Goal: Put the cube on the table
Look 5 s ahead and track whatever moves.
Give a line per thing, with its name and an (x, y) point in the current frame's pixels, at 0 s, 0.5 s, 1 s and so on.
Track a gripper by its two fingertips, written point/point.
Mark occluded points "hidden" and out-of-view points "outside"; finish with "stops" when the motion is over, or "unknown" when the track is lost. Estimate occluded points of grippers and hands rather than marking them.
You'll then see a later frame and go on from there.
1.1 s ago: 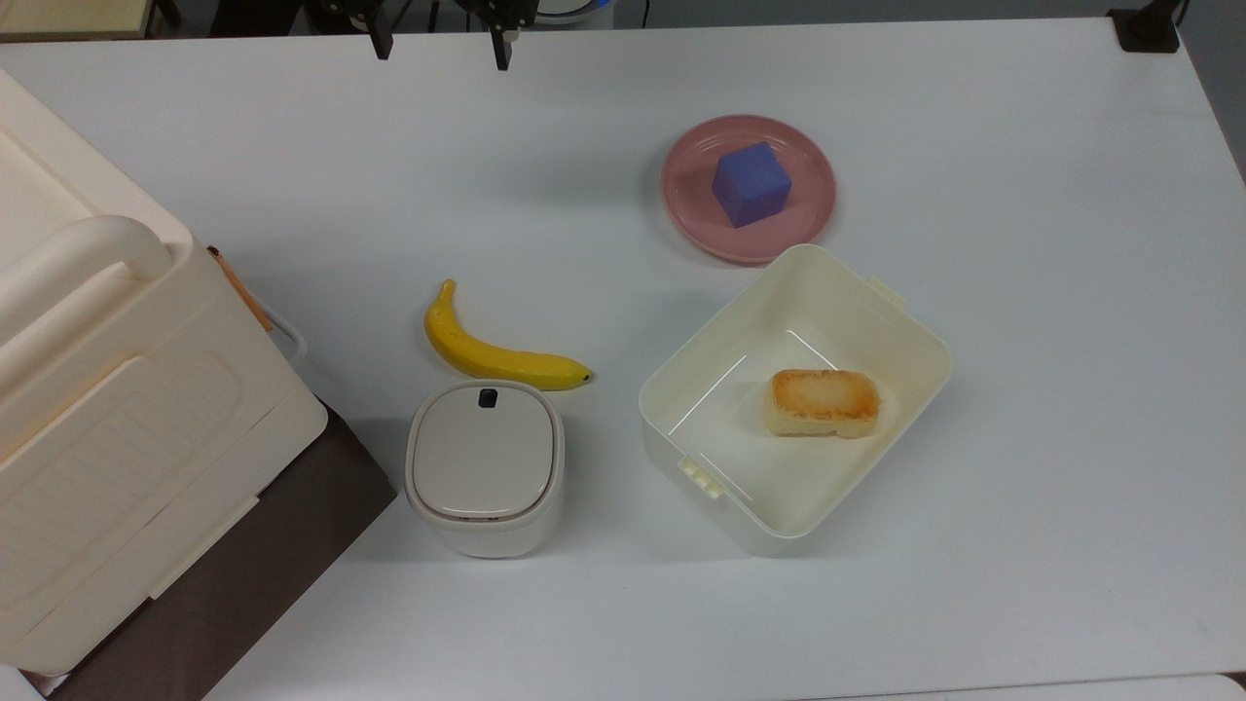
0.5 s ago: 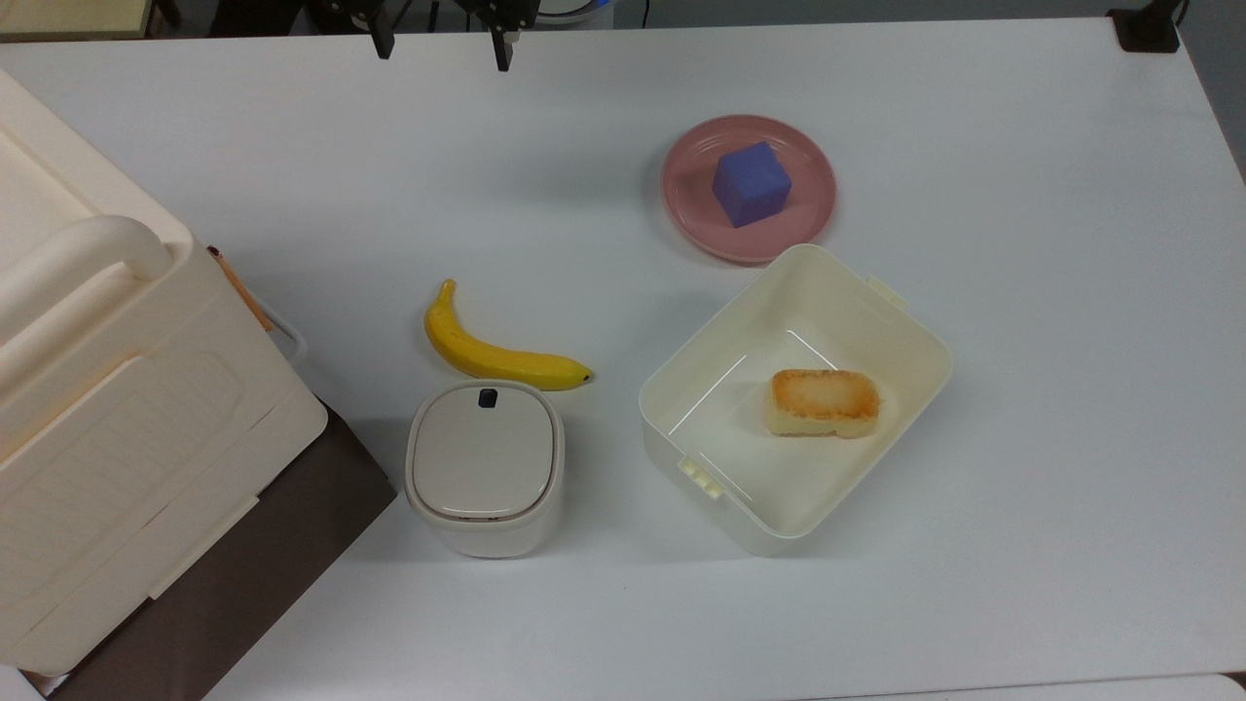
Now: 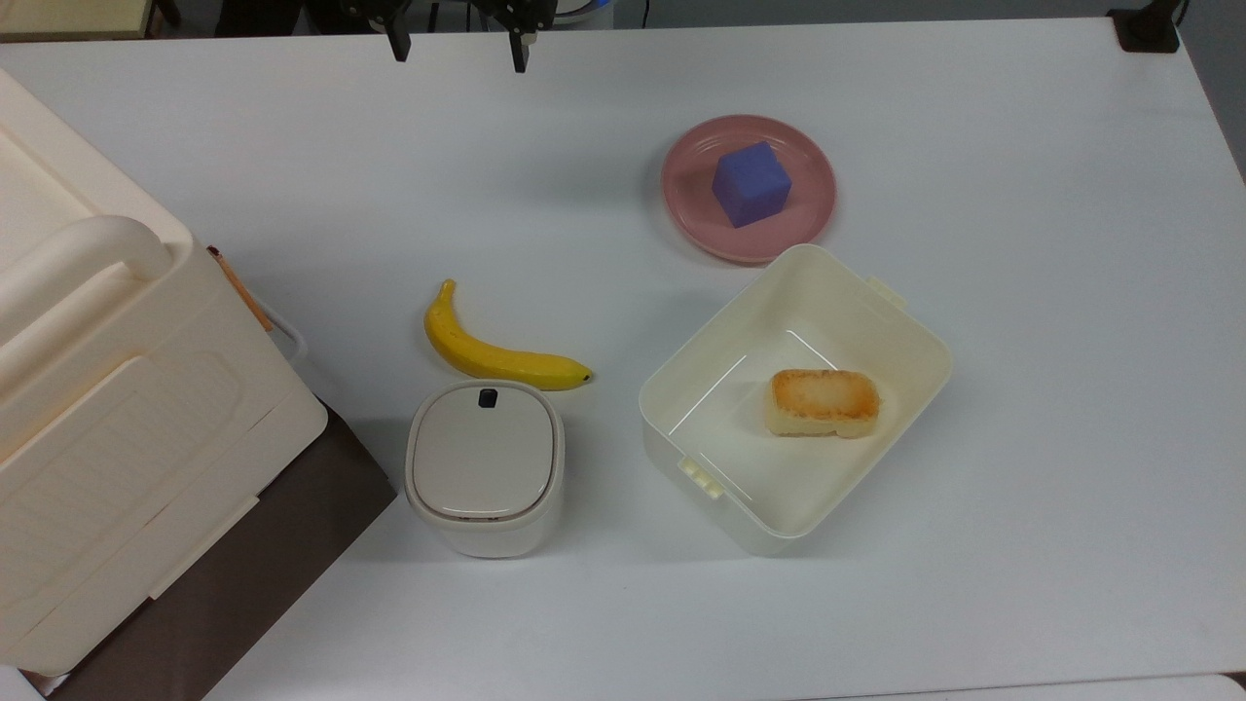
gripper: (413, 56)/(520, 67) (419, 55)/(525, 66) (434, 48)/(539, 63) (446, 64)/(548, 83) (511, 83)/(606, 94) (592, 88)/(681, 84) (665, 89)/(743, 69) (706, 136)/(772, 108) (711, 173)/(771, 148) (724, 184)/(768, 166) (724, 185)/(762, 176)

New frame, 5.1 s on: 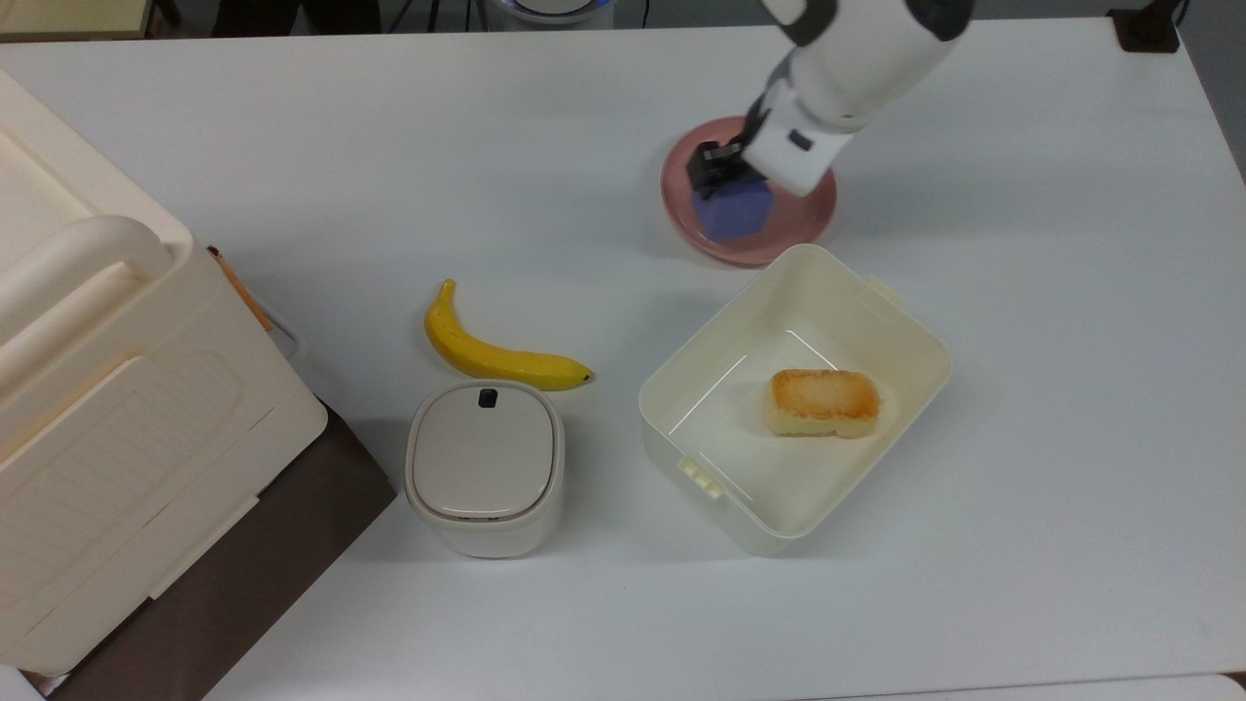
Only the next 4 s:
blue cube: (732, 201) (619, 237) (574, 285) stops
gripper: (705, 190)/(746, 183) (582, 207)/(646, 209) (563, 203)/(646, 207) (459, 143)/(557, 166) (353, 56)/(458, 83) (308, 9)/(413, 36) (339, 34)/(447, 49) (345, 36)/(453, 48) (367, 34)/(473, 43)

